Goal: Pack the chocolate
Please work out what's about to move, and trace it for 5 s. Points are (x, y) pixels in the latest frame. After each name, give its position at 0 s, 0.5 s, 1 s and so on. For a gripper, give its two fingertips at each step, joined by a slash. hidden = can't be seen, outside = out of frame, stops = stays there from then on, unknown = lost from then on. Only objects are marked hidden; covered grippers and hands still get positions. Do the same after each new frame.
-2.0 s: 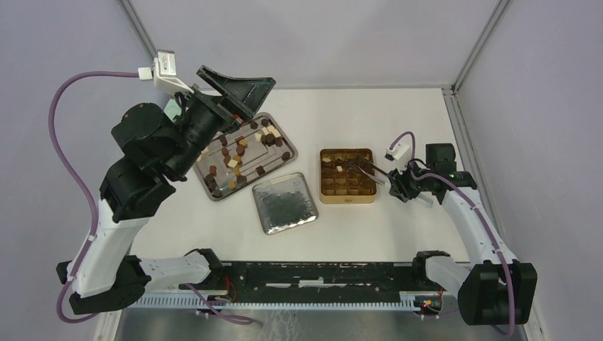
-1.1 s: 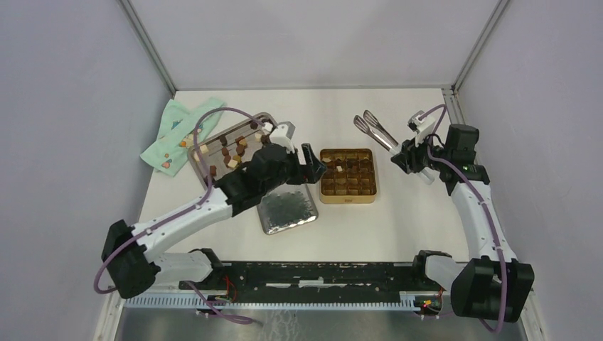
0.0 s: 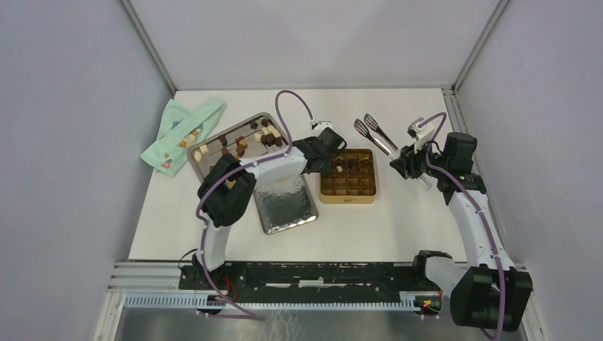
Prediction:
gold chocolate box: (348, 175) (342, 179) (343, 189) (350, 184) (348, 171) (349, 170) (352, 179) stops
metal tongs: (393, 151) (401, 149) (409, 148) (409, 148) (410, 148) (410, 148) (409, 148) (368, 154) (301, 163) (280, 155) (275, 158)
robot's left gripper: (320, 166)/(322, 167) (315, 163)/(315, 163) (315, 170)/(315, 170) (321, 168)/(321, 168) (325, 161)/(325, 161) (326, 166)/(326, 166) (318, 166)/(334, 164) (250, 126)/(278, 124) (211, 150)/(241, 148) (191, 152)/(222, 145) (191, 152)/(222, 145)
robot's right gripper: (391, 162)/(399, 156) (399, 158)/(409, 153) (405, 157)/(414, 152) (405, 158)/(415, 153) (405, 158)/(415, 153) (407, 158)/(417, 153) (405, 158)/(414, 154) (369, 165)/(375, 156) (306, 170)/(307, 161) (286, 162)/(288, 153) (280, 167)/(283, 158)

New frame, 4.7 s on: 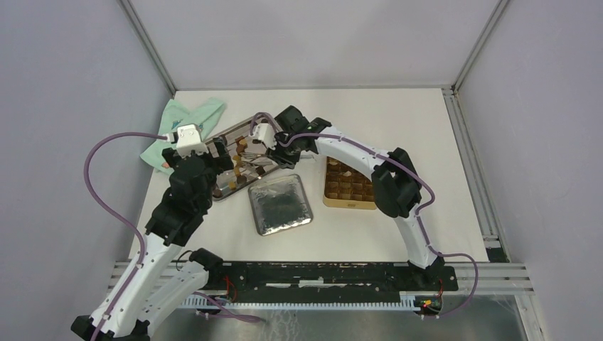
metal tongs: (277, 158) (274, 158) (271, 158) (276, 157) (306, 153) (363, 163) (402, 183) (405, 186) (405, 187) (387, 176) (364, 165)
brown chocolate piece: (237, 159) (237, 159) (237, 159) (240, 158) (263, 149) (319, 148) (366, 163) (370, 167) (370, 169) hidden hidden
robot's right gripper: (282, 166)/(284, 157) (279, 165)/(281, 156) (276, 164)/(279, 156) (277, 162)/(278, 156) (305, 156)/(306, 150) (367, 168)/(370, 162) (407, 190)/(411, 185) (411, 196)/(415, 191) (410, 199)/(417, 191) (406, 189)/(411, 182) (366, 173)/(368, 165)

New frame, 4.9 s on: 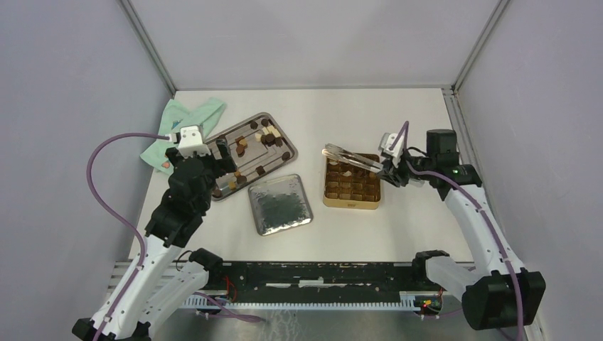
metal tongs: (370, 166) (318, 162) (294, 163) (290, 163) (289, 163) (291, 162) (305, 160) (355, 169) (372, 181) (372, 185) (372, 188)
dark chocolate piece: (260, 170) (260, 170) (260, 170) (260, 170) (260, 170) (259, 167) (264, 160) (311, 157) (330, 164) (332, 168) (333, 171)
robot's right gripper: (375, 174)/(378, 166) (314, 171)/(315, 163) (301, 166)/(301, 156) (298, 168)/(299, 157) (297, 167)/(298, 158) (297, 165)/(297, 158) (309, 166)/(310, 159) (362, 177)/(364, 170) (374, 188)/(377, 182) (377, 193)/(380, 187) (377, 194)/(380, 188)

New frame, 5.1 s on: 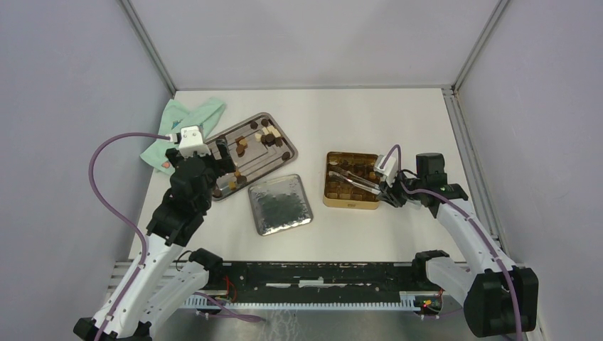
metal tongs: (372, 188) (371, 189) (372, 187) (349, 177) (307, 170) (281, 164) (271, 157) (269, 155) (276, 154) (287, 151) (299, 148)
reddish-brown chocolate piece: (240, 150) (240, 150) (240, 150) (240, 150) (240, 150) (240, 150) (240, 150) (240, 150) (243, 148) (248, 145) (253, 142)
robot's right gripper: (377, 195)/(380, 189) (376, 198)/(380, 190) (377, 198)/(380, 190) (363, 180)/(365, 173) (311, 179)/(311, 170) (286, 160)/(287, 152) (280, 159)/(282, 150) (278, 157)/(280, 148) (276, 157)/(279, 147) (278, 155)/(280, 149) (299, 153)/(300, 146)

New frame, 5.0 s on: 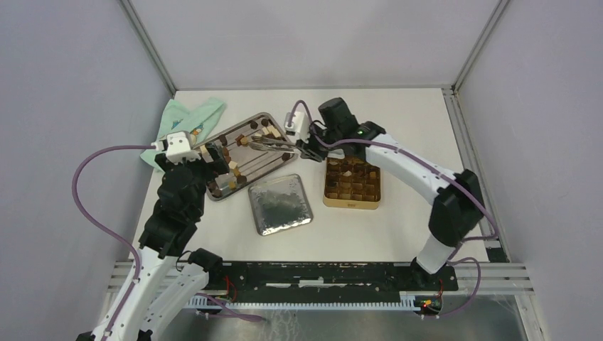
metal tongs: (300, 148) (352, 161) (380, 165) (387, 164) (388, 164) (389, 164) (391, 160) (394, 157) (394, 156) (391, 165) (382, 184)
reddish-brown chocolate piece: (253, 142) (311, 144) (342, 141) (352, 137) (353, 136) (354, 136) (357, 131) (360, 127) (360, 126) (355, 139) (342, 166)
robot's left gripper: (188, 153)/(219, 146) (204, 151)/(234, 148) (295, 183)/(304, 183) (318, 171)/(333, 171) (323, 169)/(329, 169) (325, 166)/(325, 166) (319, 161)/(319, 161) (321, 168)/(321, 168) (324, 165)/(324, 165) (318, 163)/(318, 163) (312, 160)/(324, 159)
robot's right gripper: (302, 155)/(303, 147) (359, 175)/(362, 168) (386, 170)/(391, 165) (387, 171)/(391, 166) (387, 171)/(392, 166) (387, 171)/(392, 166) (390, 169)/(395, 164) (393, 165)/(398, 160) (395, 164)/(401, 159) (390, 171)/(395, 165) (388, 195)/(391, 188)

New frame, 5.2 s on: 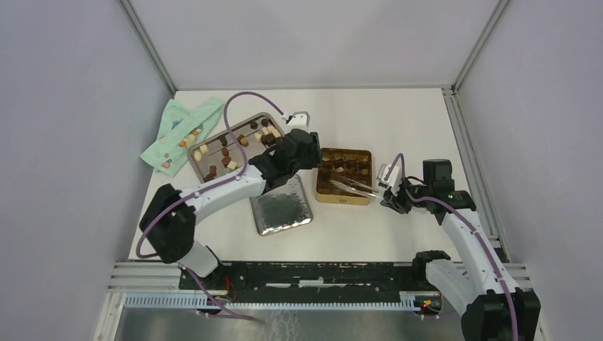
metal tongs: (376, 194) (376, 192) (377, 190) (376, 190) (367, 186) (331, 165) (304, 166) (282, 168) (276, 169) stops
robot's left gripper: (308, 154)/(322, 154) (262, 154)/(286, 158) (232, 170)/(259, 173) (231, 170)/(259, 173) (229, 169)/(257, 172) (218, 168)/(246, 169) (207, 168)/(236, 167) stops
robot's right gripper: (381, 201)/(383, 194) (379, 197)/(382, 191) (380, 197)/(383, 191) (379, 198)/(383, 190) (372, 195)/(375, 186) (337, 173)/(337, 163) (298, 171)/(298, 162) (287, 174)/(287, 165) stops

